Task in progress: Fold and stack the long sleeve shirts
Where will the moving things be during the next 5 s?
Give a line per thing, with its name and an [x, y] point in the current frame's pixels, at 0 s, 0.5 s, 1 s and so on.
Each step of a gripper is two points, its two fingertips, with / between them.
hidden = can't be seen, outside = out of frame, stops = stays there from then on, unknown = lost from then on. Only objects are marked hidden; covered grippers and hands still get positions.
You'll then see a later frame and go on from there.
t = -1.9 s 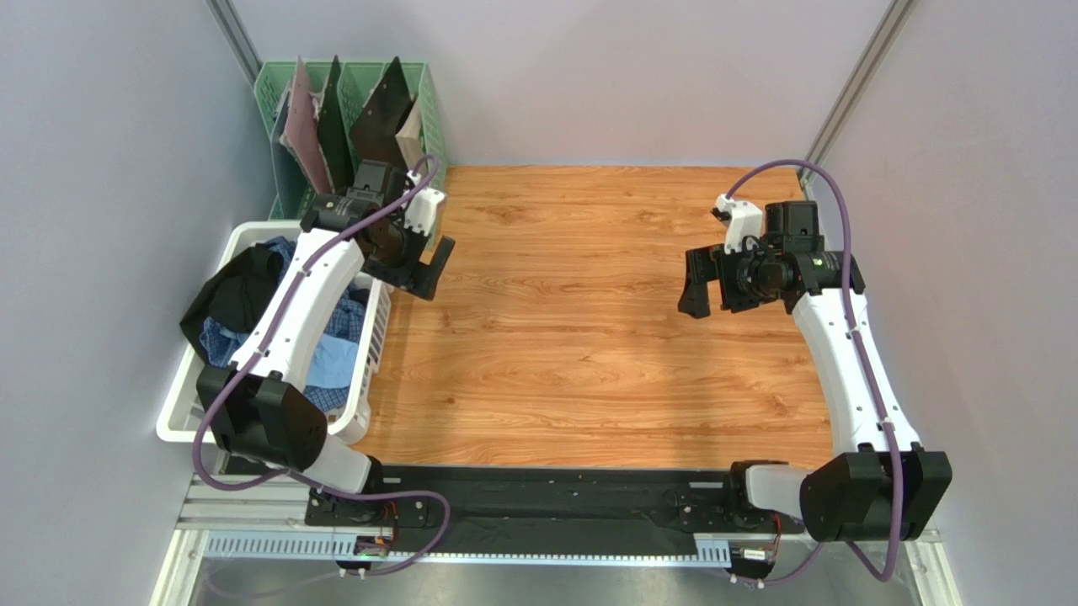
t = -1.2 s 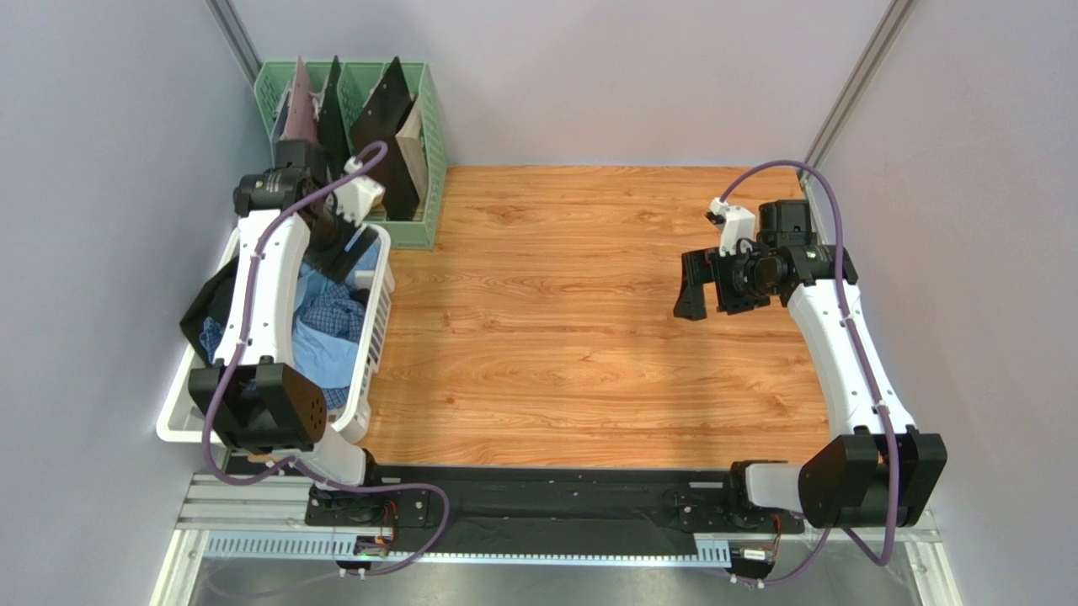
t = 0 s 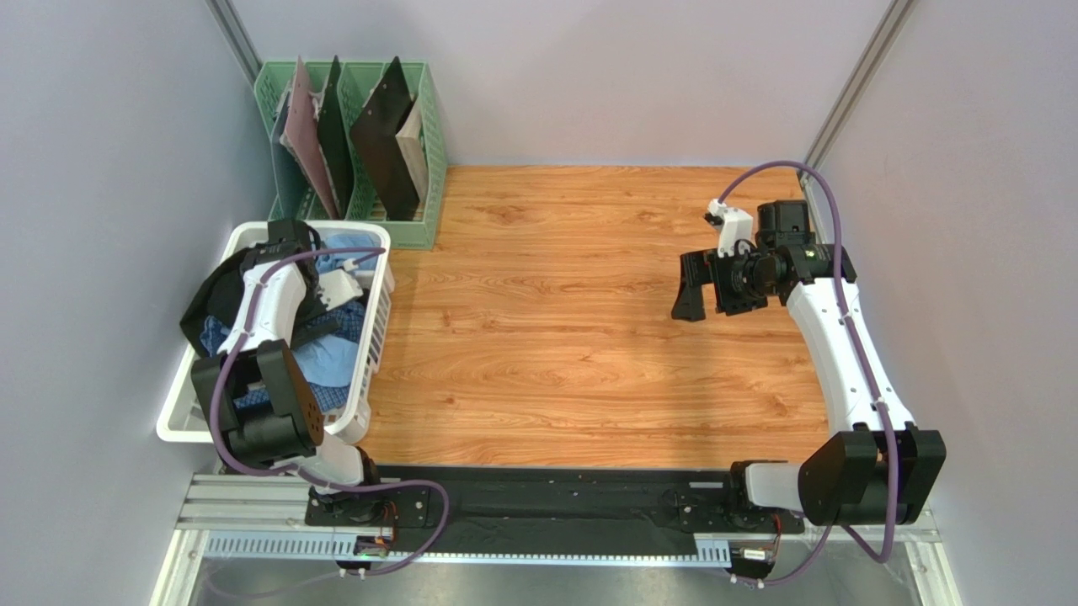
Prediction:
light blue long sleeve shirt: [327, 330] [330, 317] [321, 291] [322, 280] [294, 248] [279, 186] [339, 113] [492, 133] [574, 122] [599, 161] [592, 206]
dark blue checkered shirt: [290, 343] [286, 348] [291, 323] [312, 327] [315, 323] [316, 320] [329, 320] [330, 320] [321, 323] stops
robot's left gripper: [258, 313]/[280, 350] [277, 339]/[277, 339] [263, 259]/[263, 259] [249, 284]/[249, 284] [231, 263]/[231, 263] [173, 126]/[173, 126] outside outside outside outside [600, 25]/[600, 25]
robot's right gripper: [674, 315]/[716, 307] [674, 315]/[715, 307] [671, 315]/[712, 307] [670, 316]/[711, 308] [669, 314]/[708, 307] [668, 314]/[708, 307] [670, 312]/[710, 305] [681, 308]/[723, 302] [688, 302]/[730, 300] [646, 246]/[675, 237] [652, 193]/[652, 193]

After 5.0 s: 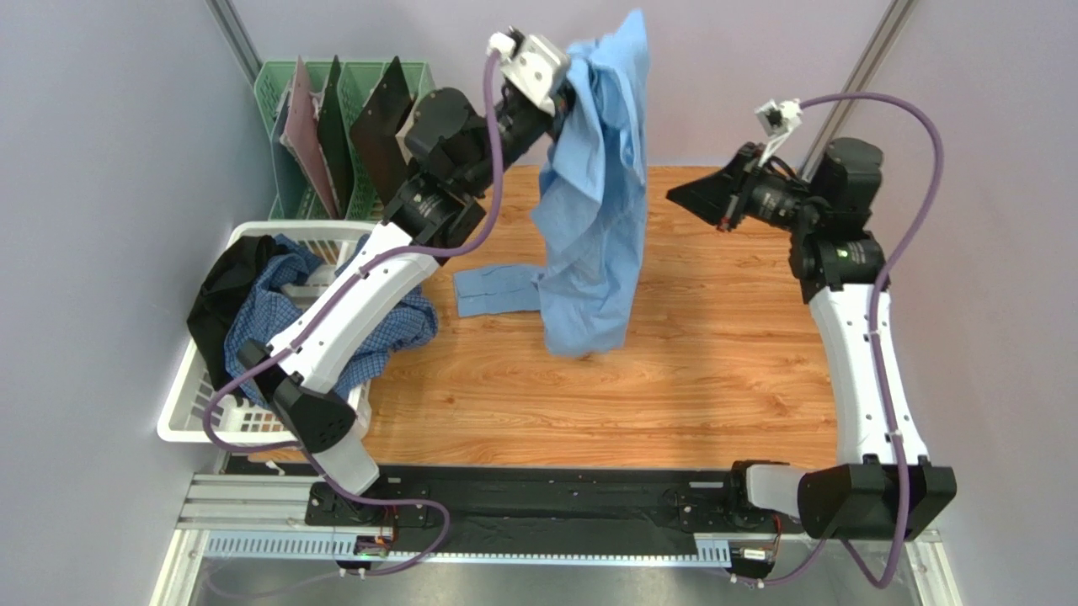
light blue long sleeve shirt: [591, 210] [590, 339] [590, 340] [585, 374] [587, 381] [588, 380] [588, 383] [596, 362] [702, 225] [707, 231] [716, 223]
robot's left gripper: [600, 64]/[600, 64] [504, 265]/[525, 298] [470, 282]/[498, 302] [496, 272]/[496, 272] [524, 217]/[545, 225] [452, 216]/[480, 229] [430, 228]/[461, 241] [433, 239]/[461, 257] [516, 305]/[535, 332] [556, 281]/[575, 310] [595, 212]/[608, 244]
robot's right gripper: [668, 192]/[668, 192] [661, 291]/[692, 282] [588, 335]/[616, 310] [597, 393]/[598, 392] [580, 301]/[597, 282] [526, 295]/[557, 275] [500, 320]/[524, 292] [564, 169]/[564, 169] outside outside outside

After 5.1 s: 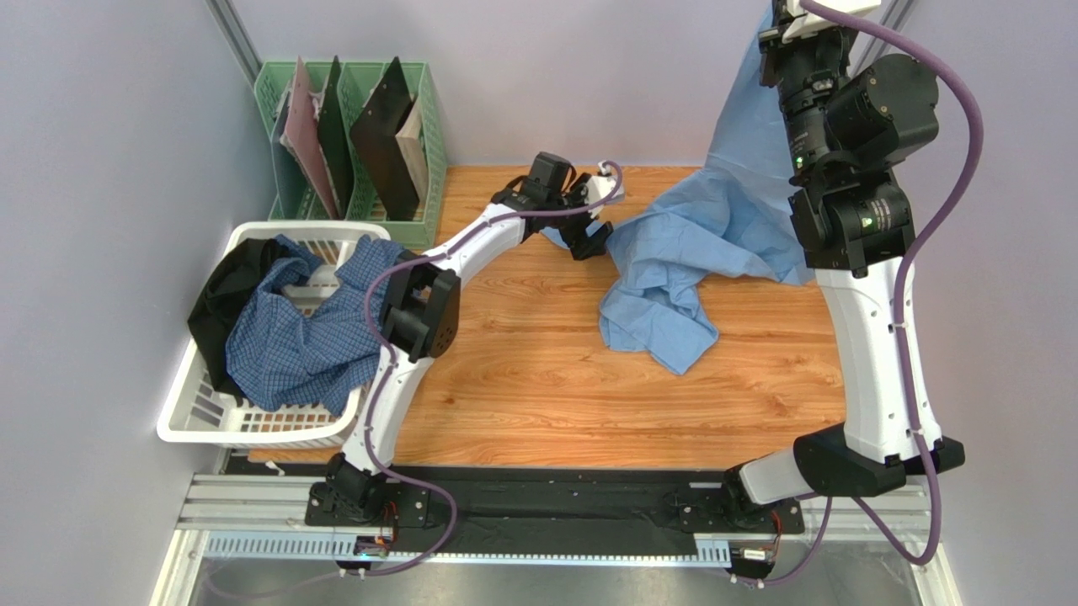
light blue long sleeve shirt: [718, 222] [712, 212] [676, 227] [616, 305] [606, 320] [606, 320] [606, 317] [605, 289] [582, 312] [583, 332] [584, 337]
robot's left gripper: [594, 220]/[607, 252] [589, 210]/[589, 210] [569, 317]/[569, 317] [505, 249]/[515, 281] [533, 251]/[547, 276] [559, 259]/[569, 285] [562, 276]/[562, 276] [544, 184]/[544, 184] [463, 205]/[463, 205] [463, 221]/[463, 221] [465, 223]/[465, 223]
robot's right gripper: outside outside [975, 7]/[975, 7] [844, 147]/[844, 147] [771, 267]/[771, 267] [782, 268]/[782, 268] [788, 259]/[788, 259] [868, 142]/[868, 142] [686, 352]/[687, 351] [667, 380]/[689, 350] [664, 412]/[676, 383]

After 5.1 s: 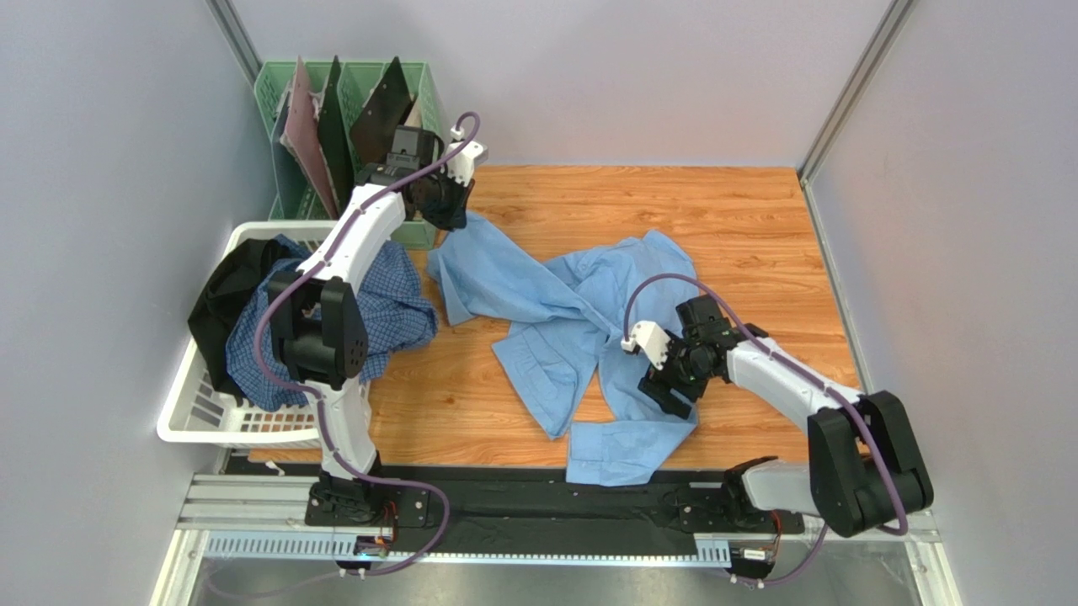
light blue long sleeve shirt: [584, 337] [576, 317] [583, 256] [583, 301] [561, 360] [552, 367] [562, 359] [628, 307] [678, 269] [631, 318] [611, 329]
robot's left gripper: [465, 224]/[465, 224] [468, 221]/[468, 221] [471, 152]/[471, 152] [452, 160]/[452, 160] [499, 173]/[499, 173] [485, 205]/[485, 205] [485, 213]/[485, 213] [490, 187]/[490, 187] [474, 234]/[474, 234] [486, 168]/[486, 168] [466, 198]/[485, 203]
robot's right gripper: [664, 411]/[678, 379] [679, 358]/[679, 358] [828, 158]/[828, 158] outside [825, 90]/[829, 89] [706, 383]/[731, 358] [735, 419]/[756, 400] [862, 216]/[862, 216] [1075, 198]/[1075, 198] [1006, 45]/[1006, 45] [719, 134]/[721, 133]

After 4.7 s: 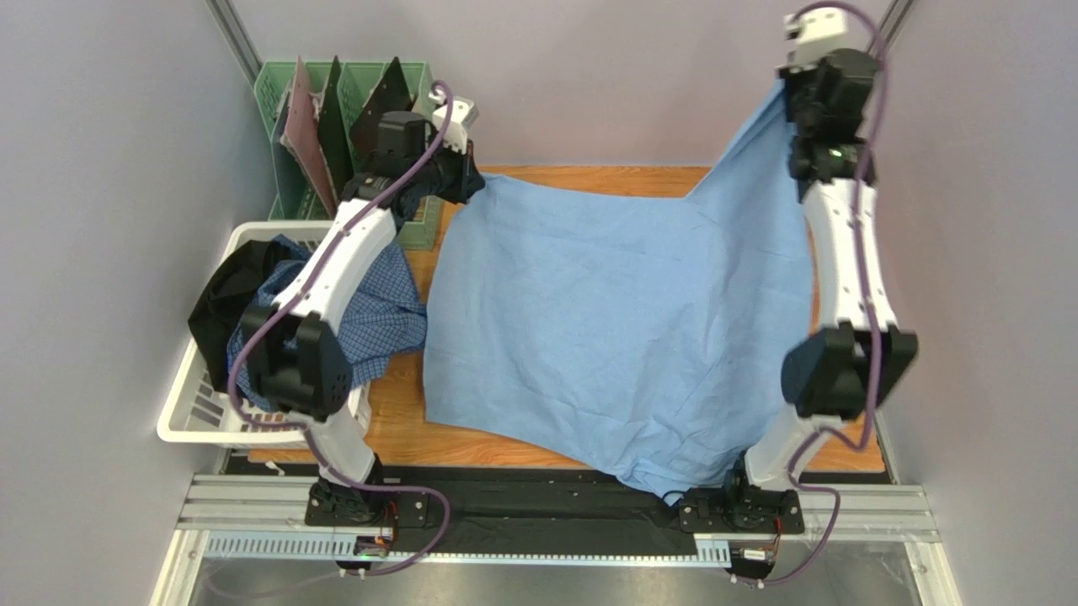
light blue long sleeve shirt: [630, 316] [593, 342] [599, 333] [601, 314] [601, 303] [601, 303] [601, 303] [606, 310] [611, 322] [614, 331] [617, 335]
robot's left gripper: [485, 182]/[485, 182] [438, 208]/[473, 219] [472, 302]/[488, 316] [481, 277]/[482, 277] [632, 340]/[631, 360] [679, 407]/[670, 434] [695, 403]/[691, 420] [683, 426]/[683, 426] [627, 411]/[615, 432] [511, 320]/[515, 331] [492, 339]/[497, 349]
robot's right gripper: [809, 79]/[809, 79] [679, 218]/[718, 184] [698, 358]/[720, 343] [700, 301]/[721, 290] [710, 313]/[729, 309] [712, 320]/[725, 321] [710, 324]/[723, 326] [711, 326]/[724, 329] [717, 323]/[731, 325] [729, 370]/[744, 367] [737, 403]/[755, 394]

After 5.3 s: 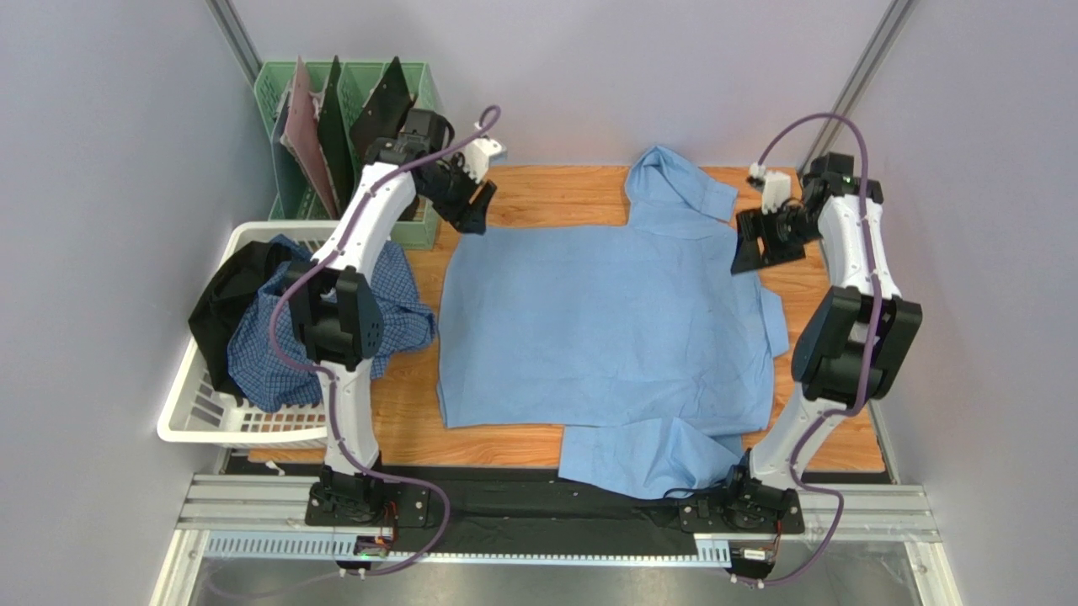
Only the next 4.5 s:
robot's left gripper: [472, 218]/[487, 234] [478, 260]/[491, 271] [472, 322]/[480, 329] [471, 247]/[485, 260] [467, 245]/[484, 256] [469, 237]/[486, 249] [469, 245]/[486, 256] [472, 239]/[483, 247] [475, 249]/[478, 252] [472, 240]/[482, 251]
robot's right gripper: [733, 273]/[757, 268] [715, 290]/[735, 289] [719, 329]/[738, 325] [729, 270]/[750, 268] [708, 247]/[728, 249] [703, 233]/[725, 233] [700, 238]/[709, 237] stops

